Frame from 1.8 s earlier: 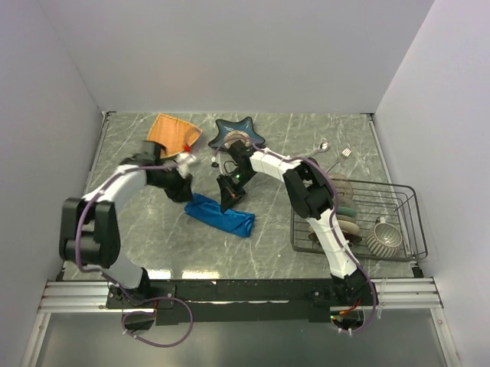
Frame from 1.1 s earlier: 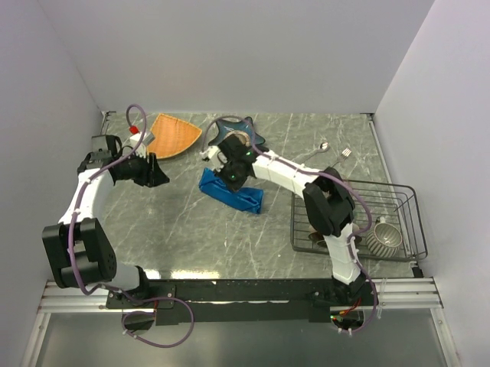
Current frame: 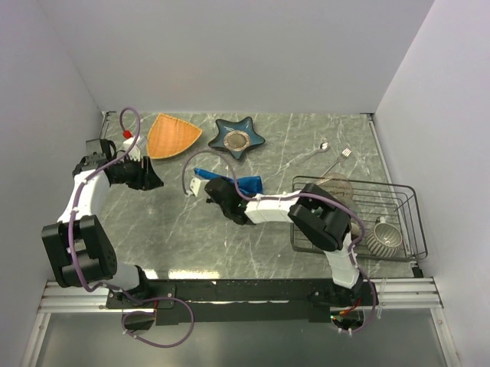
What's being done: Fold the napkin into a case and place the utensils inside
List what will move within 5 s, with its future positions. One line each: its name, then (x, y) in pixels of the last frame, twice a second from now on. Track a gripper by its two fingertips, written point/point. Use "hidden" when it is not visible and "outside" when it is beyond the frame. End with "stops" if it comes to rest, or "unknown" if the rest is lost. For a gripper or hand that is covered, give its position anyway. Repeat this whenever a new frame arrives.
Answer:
blue cloth napkin: (229, 183) (225, 195) (221, 204) (220, 206) (220, 206) (220, 207) (222, 207) (222, 210) (219, 218) (207, 214) (206, 213)
robot's left gripper: (155, 181)/(163, 183) (155, 185)/(162, 187) (154, 190)/(161, 192) (160, 192)/(167, 194) (192, 199)/(195, 200) (190, 206)/(192, 207) (196, 175)/(200, 179) (196, 196)/(198, 199) (179, 209)/(183, 215) (160, 185)/(167, 189) (140, 140)/(161, 150)
robot's right gripper: (227, 182)/(227, 182) (223, 194)/(223, 194) (219, 213)/(221, 201) (216, 233)/(221, 207) (242, 213)/(248, 208) (243, 224)/(250, 220) (242, 209)/(256, 199) (257, 231)/(266, 223) (247, 225)/(258, 216) (222, 211)/(229, 195) (237, 153)/(253, 138)

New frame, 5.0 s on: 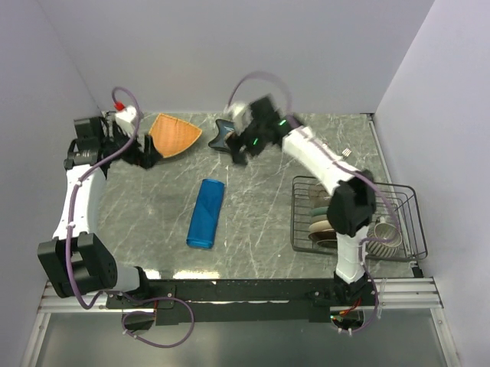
silver fork: (335, 164) (335, 164) (335, 164) (335, 164) (334, 163) (331, 146) (279, 131) (236, 129) (229, 137) (226, 148) (225, 155)
robot's left gripper: (142, 146)/(162, 156) (133, 102)/(155, 105) (117, 118)/(142, 115) (113, 125)/(139, 120) (111, 129)/(137, 123) (116, 120)/(142, 116) (155, 95)/(172, 96) (211, 110)/(223, 116) (218, 109)/(222, 111) (222, 116)/(222, 116) (219, 124)/(219, 124)
robot's right gripper: (234, 163)/(249, 147) (328, 113)/(354, 115) (346, 145)/(364, 151) (335, 156)/(349, 162) (332, 165)/(337, 167) (332, 152)/(332, 152) (274, 107)/(274, 107) (231, 129)/(231, 129) (225, 136)/(225, 136) (217, 143)/(233, 132) (229, 160)/(239, 153)

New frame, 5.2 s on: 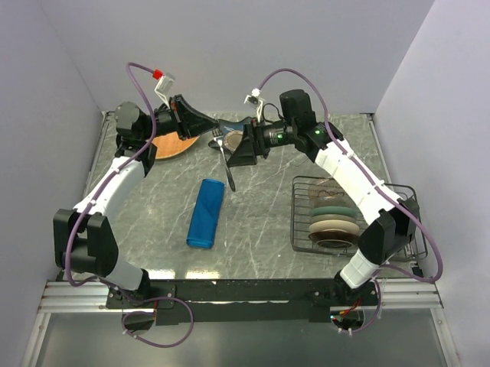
silver fork: (225, 158) (225, 153) (225, 146) (223, 139) (221, 139) (221, 140) (211, 154) (208, 167) stops
robot's left gripper: (220, 124)/(220, 124) (221, 125)/(221, 125) (209, 107)/(221, 113) (212, 118)/(224, 120) (221, 127)/(226, 128) (225, 130)/(225, 130) (214, 146)/(214, 146) (211, 161)/(211, 161) (211, 166)/(211, 166) stops
robot's right gripper: (227, 163)/(234, 157) (222, 159)/(222, 159) (224, 150)/(224, 150) (221, 141)/(221, 141) (219, 143)/(219, 143) (219, 143)/(220, 143) (235, 144)/(246, 144) (231, 169)/(239, 169) (220, 176)/(227, 176) (218, 182)/(224, 181) (220, 181)/(221, 181)

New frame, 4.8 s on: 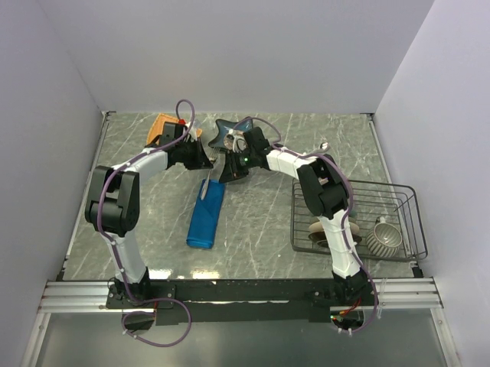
silver fork: (209, 174) (207, 159) (206, 143) (206, 135) (206, 131) (207, 130) (208, 132) (206, 135) (199, 141) (201, 158) (204, 164)
robot's left gripper: (213, 166)/(213, 166) (212, 171)/(212, 171) (205, 138)/(205, 138) (206, 121)/(206, 121) (206, 118)/(206, 117) (206, 121)/(211, 120) (207, 129)/(210, 129) (211, 129)/(211, 129) (201, 136)/(201, 136) (204, 155)/(204, 155) (208, 160)/(208, 160)
robot's right gripper: (220, 182)/(222, 182) (220, 181)/(220, 181) (218, 160)/(228, 160) (204, 143)/(210, 139) (202, 147)/(202, 147) (205, 147)/(205, 147) (207, 150)/(207, 150) (204, 151)/(208, 150) (220, 153)/(226, 151) (218, 173)/(223, 173) (216, 178)/(221, 177)

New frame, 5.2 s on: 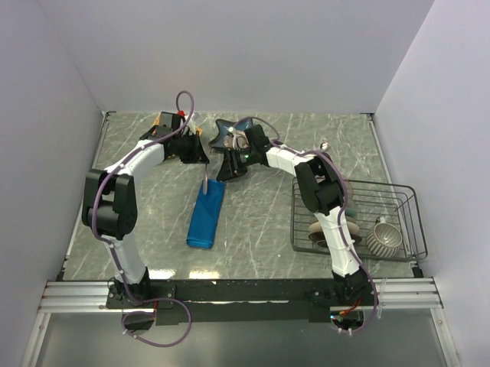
silver fork: (205, 167) (206, 169) (207, 172) (207, 179) (206, 188) (205, 196) (205, 201) stops
robot's left gripper: (209, 162)/(209, 162) (209, 162)/(209, 162) (209, 168)/(209, 168) (210, 176)/(210, 176) (209, 188)/(209, 188) (207, 195)/(207, 195) (206, 198)/(207, 198) (203, 202)/(206, 202) (200, 174)/(210, 175) (208, 163)/(212, 163) (213, 172)/(216, 173)
robot's right gripper: (216, 180)/(221, 180) (215, 180)/(218, 181) (217, 183)/(217, 183) (218, 185)/(218, 185) (218, 183)/(218, 183) (218, 184)/(218, 184) (217, 184)/(217, 184) (217, 184)/(217, 184) (214, 176)/(220, 176) (223, 169)/(228, 169) (220, 180)/(225, 180)

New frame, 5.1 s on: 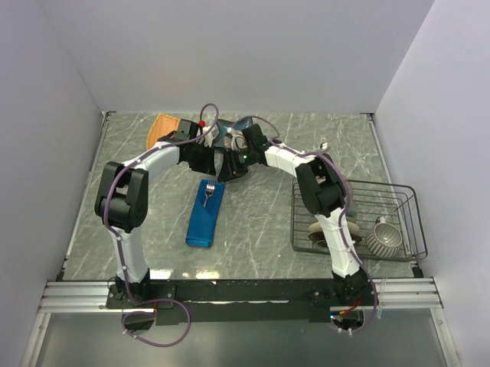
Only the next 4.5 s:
silver spoon: (314, 154) (314, 154) (314, 154) (314, 154) (314, 154) (314, 154) (314, 154) (313, 154) (314, 154) (305, 133)
robot's left gripper: (213, 173)/(215, 174) (213, 175)/(215, 176) (213, 178)/(214, 179) (209, 180)/(216, 182) (203, 137)/(216, 143) (192, 134)/(206, 138) (188, 135)/(202, 139) (184, 135)/(198, 138) (179, 133)/(194, 136) (180, 127)/(200, 130)
robot's right gripper: (218, 180)/(223, 180) (218, 181)/(218, 181) (218, 181)/(218, 181) (218, 178)/(219, 178) (287, 113)/(301, 115) (320, 137)/(331, 140) (307, 148)/(317, 151) (310, 154)/(318, 157) (315, 156)/(315, 156) (311, 139)/(311, 139)

